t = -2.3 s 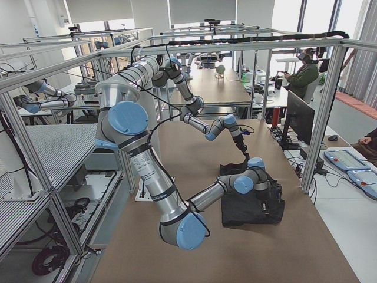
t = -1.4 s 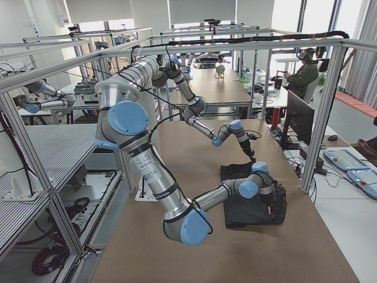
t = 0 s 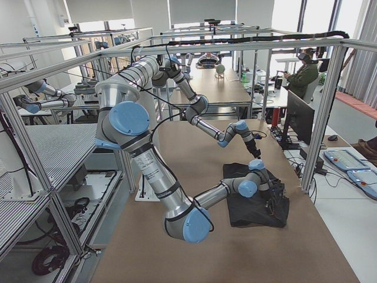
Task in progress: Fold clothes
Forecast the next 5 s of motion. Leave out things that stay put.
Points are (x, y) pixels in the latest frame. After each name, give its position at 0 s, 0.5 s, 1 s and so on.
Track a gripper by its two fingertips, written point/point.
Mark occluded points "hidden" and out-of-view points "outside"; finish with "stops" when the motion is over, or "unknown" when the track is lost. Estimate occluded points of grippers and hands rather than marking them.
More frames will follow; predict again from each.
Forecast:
black shirt: (256, 196) (256, 196) (256, 196) (256, 196) (256, 196) (256, 196) (256, 196) (249, 198) (241, 200) (222, 202) (211, 203)
left gripper: (272, 216)/(273, 210) (256, 219)/(258, 214) (236, 224)/(238, 219) (235, 226)/(233, 222) (233, 227)/(229, 224) (233, 226)/(230, 224) (232, 225)/(230, 224) (224, 222)/(223, 221) (214, 219)/(213, 217) (199, 212)/(198, 210) (191, 207)/(190, 205)
right gripper: (257, 159)/(260, 158) (257, 159)/(261, 157) (257, 158)/(261, 157) (257, 157)/(261, 156) (257, 157)/(261, 156) (257, 156)/(261, 156) (256, 155)/(261, 155) (256, 155)/(261, 155) (256, 154)/(261, 154) (255, 154)/(260, 154) (249, 154)/(254, 154)

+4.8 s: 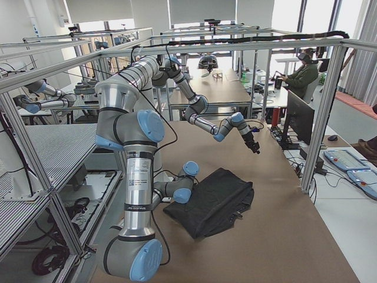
black shirt: (211, 203) (211, 203) (211, 203) (211, 203) (211, 203) (211, 203) (211, 203) (211, 202) (212, 202) (222, 198) (234, 194)
left gripper: (191, 208)/(190, 206) (191, 207)/(190, 205) (192, 206)/(190, 204) (194, 203)/(192, 202) (197, 201)/(194, 199) stops
right gripper: (254, 153)/(259, 153) (243, 154)/(248, 154) (233, 157)/(238, 156) (227, 161)/(231, 161) (220, 166)/(225, 165) (217, 169)/(221, 168) (219, 170)/(221, 170) (220, 169)/(222, 169) (221, 168)/(223, 167) (240, 167)/(242, 167) (261, 167)/(263, 166)

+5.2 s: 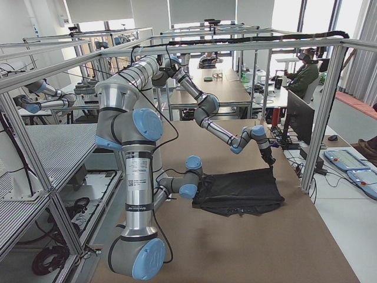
black shirt: (239, 192) (239, 193) (239, 193) (239, 194) (239, 194) (239, 194) (239, 194) (239, 194) (236, 195) (232, 197) (230, 198)
left gripper: (199, 200)/(196, 198) (200, 198)/(199, 195) (201, 195)/(202, 192) (203, 193)/(205, 189) (205, 195)/(207, 191) (203, 199)/(206, 195) (203, 199)/(205, 195) (202, 199)/(204, 198) (198, 202)/(199, 200) (192, 204)/(194, 203) (194, 206)/(196, 204)

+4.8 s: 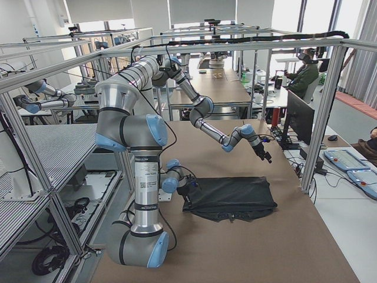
left gripper: (190, 206)/(191, 204) (200, 207)/(202, 204) (209, 208)/(212, 205) (216, 210)/(218, 207) (221, 213)/(223, 210) (229, 211)/(231, 208) (237, 208)/(239, 205) (245, 210)/(247, 207) (253, 213)/(255, 210) (252, 213)/(253, 210) (238, 209)/(237, 206)

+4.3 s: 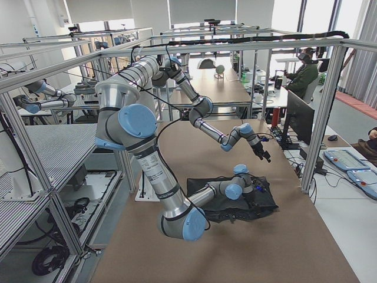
left gripper: (257, 215)/(260, 212) (244, 211)/(244, 208) (230, 207)/(228, 204) (216, 203)/(212, 200) (206, 205)/(201, 202) (195, 208)/(190, 205) (190, 210)/(185, 206) (187, 212)/(183, 208) (186, 212)/(183, 210) (187, 211)/(185, 209) (188, 209)/(186, 208)

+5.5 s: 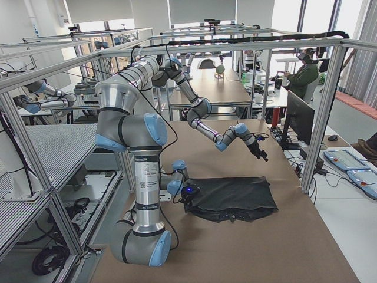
left gripper: (188, 208)/(186, 206) (188, 210)/(184, 208) (188, 213)/(183, 209) (189, 210)/(187, 208) (188, 208)/(187, 207) (188, 206)/(186, 205) (187, 206)/(186, 204) (187, 206)/(186, 205) (187, 206)/(186, 205) (187, 206)/(186, 205) (199, 201)/(198, 199)
right gripper: (265, 162)/(268, 160) (265, 162)/(268, 161) (264, 163)/(267, 162) (260, 164)/(264, 163) (235, 166)/(239, 166) (209, 169)/(215, 169) (193, 172)/(200, 173) (187, 177)/(193, 177) (185, 179)/(190, 178) (187, 180)/(189, 179) (198, 174)/(200, 173)

